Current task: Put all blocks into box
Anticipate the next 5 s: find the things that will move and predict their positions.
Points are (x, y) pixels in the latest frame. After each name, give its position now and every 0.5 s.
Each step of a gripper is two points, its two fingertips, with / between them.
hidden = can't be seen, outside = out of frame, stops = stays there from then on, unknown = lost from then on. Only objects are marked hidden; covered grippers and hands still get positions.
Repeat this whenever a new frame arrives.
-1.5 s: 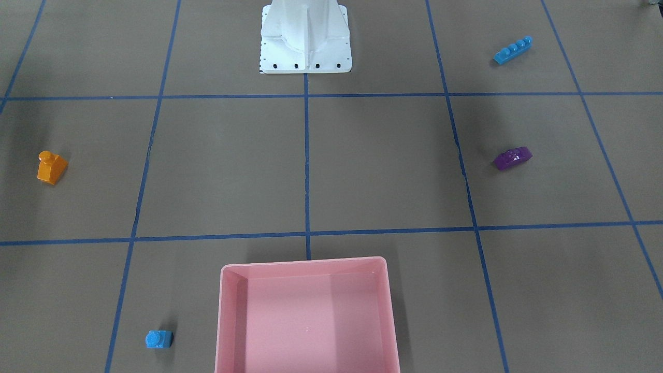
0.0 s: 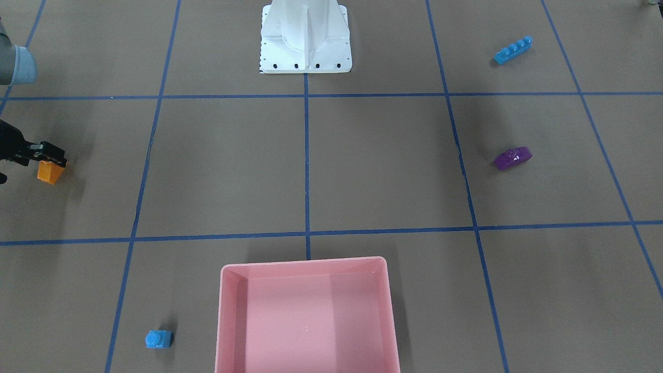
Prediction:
orange block: (52, 168) (43, 169) (34, 170) (43, 176) (97, 194) (188, 220) (221, 270) (248, 289) (275, 305) (291, 321) (296, 335)
robot's left gripper: outside outside outside outside/(633, 138) (613, 150)/(576, 135) (581, 145)/(547, 128) (550, 147)/(517, 128) (534, 155)/(503, 136) (532, 157)/(502, 139) (530, 161)/(500, 142) (527, 169)/(497, 151)
robot's right gripper: (63, 164)/(28, 163) (61, 165)/(45, 164) (50, 165)/(37, 165) (51, 170)/(36, 171) (111, 179)/(95, 178) (206, 212)/(189, 208) (240, 259)/(223, 254) (272, 285)/(255, 280) (298, 301)/(281, 298) (300, 313)/(280, 310) (315, 315)/(269, 307)

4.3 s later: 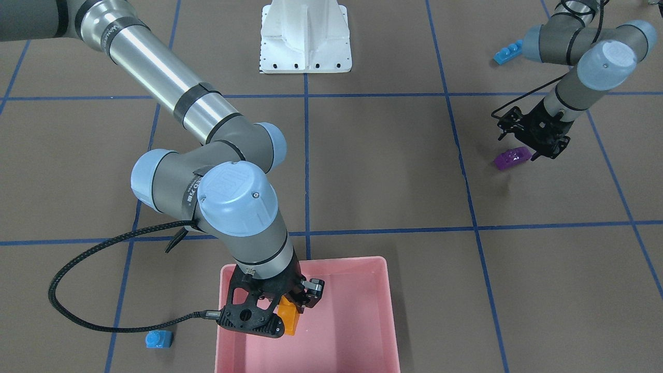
orange block: (289, 314) (294, 329) (296, 335) stops
purple block: (513, 157) (513, 157) (512, 158) (509, 159) (500, 154) (491, 150) (455, 221) (411, 314) (384, 345) (365, 344) (348, 334)
robot's left gripper: (531, 159)/(501, 140) (528, 166)/(498, 147) (527, 170)/(498, 152) (519, 166)/(503, 156) (517, 157)/(505, 150) (504, 144)/(490, 139) (450, 184)/(434, 180) (410, 302)/(391, 302) (396, 344)/(376, 345) (374, 336)/(356, 338) (369, 329)/(343, 332)
robot's right gripper: (301, 308)/(283, 305) (307, 314)/(276, 309) (315, 318)/(267, 309) (315, 320)/(267, 311) (313, 319)/(263, 310) (266, 300)/(211, 292) (165, 295)/(109, 301) (131, 319)/(76, 328) (137, 329)/(85, 338) (176, 332)/(127, 340) (175, 336)/(127, 343)

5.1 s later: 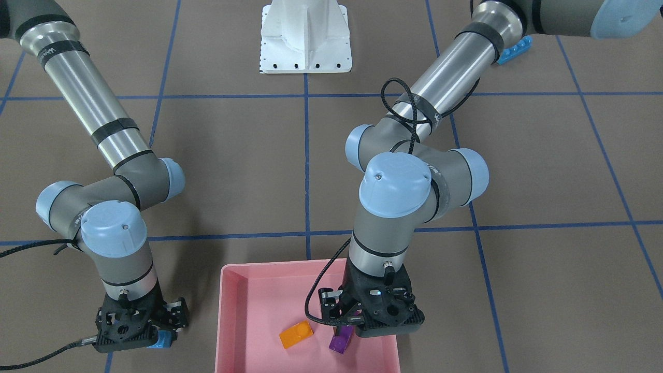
small blue block: (159, 339) (159, 339) (188, 335) (222, 330) (235, 332) (240, 337) (244, 343) stops
robot's left gripper: (370, 329)/(340, 332) (374, 322)/(323, 327) (375, 306)/(322, 311) (469, 247)/(416, 250) (552, 146)/(505, 143) (563, 85)/(521, 82) (550, 56)/(512, 51) (526, 45)/(492, 40) (511, 39)/(479, 34) (532, 49)/(501, 41) (527, 45)/(498, 37)
robot's right gripper: (174, 337)/(127, 344) (170, 341)/(148, 344) (173, 341)/(155, 345) (220, 333)/(199, 335) (280, 336)/(260, 337) (291, 340)/(262, 341) (302, 317)/(246, 316) (239, 237)/(178, 232) (122, 178)/(60, 175) (84, 157)/(24, 155) (66, 154)/(5, 153)

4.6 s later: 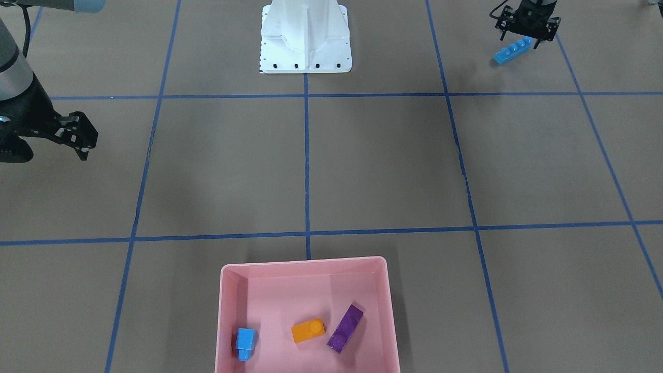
long blue block: (513, 50) (513, 50) (513, 50) (512, 51) (508, 49) (501, 46) (496, 50) (493, 61) (488, 94) (481, 144) (462, 194)
robot's left gripper: (533, 49)/(502, 41) (527, 45)/(497, 36) (526, 46)/(497, 37) (522, 49)/(495, 41) (522, 50)/(497, 42) (511, 49)/(500, 46) (493, 37)/(482, 35) (491, 46)/(480, 43) (496, 99)/(484, 97) (481, 140)/(468, 138) (466, 182)/(450, 182)
robot's right gripper: (83, 157)/(23, 154) (64, 154)/(2, 153) (51, 152)/outside (32, 141)/outside (26, 135)/outside (24, 133)/outside outside outside outside outside outside

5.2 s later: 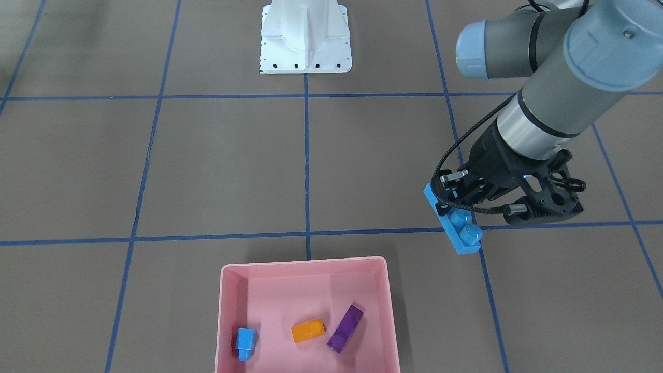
purple block: (345, 328) (345, 328) (345, 328) (345, 328) (345, 328) (345, 328) (345, 337) (344, 347) stops
long blue block: (453, 219) (456, 255) (460, 291) (440, 313) (397, 322) (353, 331) (345, 323) (348, 308) stops
robot's left gripper: (458, 211)/(440, 212) (451, 243)/(431, 247) (459, 283)/(439, 287) (462, 300)/(442, 305) (416, 336)/(397, 343) (364, 327)/(346, 333) (357, 300)/(309, 312) (411, 267)/(359, 279) (534, 234)/(484, 240) (606, 199)/(557, 200) (623, 181)/(576, 181)
robot's right gripper: outside outside outside outside outside outside outside outside (73, 186)/(53, 185) (193, 285)/(173, 286) (256, 300)/(237, 302)

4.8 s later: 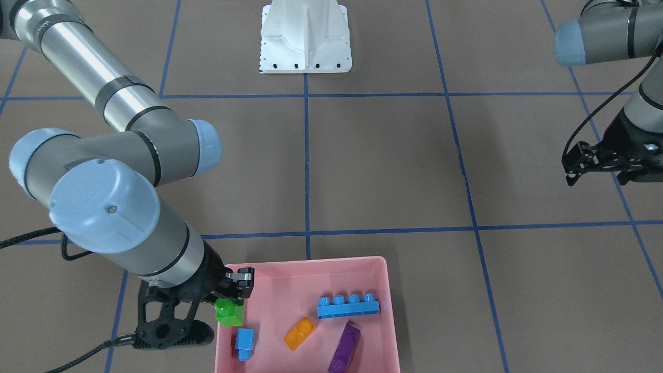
green block: (229, 309) (249, 313) (268, 317) stops
robot's left gripper: (619, 183)/(571, 183) (631, 177)/(584, 178) (642, 174)/(594, 176) outside/(648, 163) outside outside outside outside outside outside outside
robot's right gripper: (241, 300)/(222, 302) (270, 301)/(238, 305) (234, 296)/(177, 304) (52, 227)/outside outside outside outside outside outside outside outside

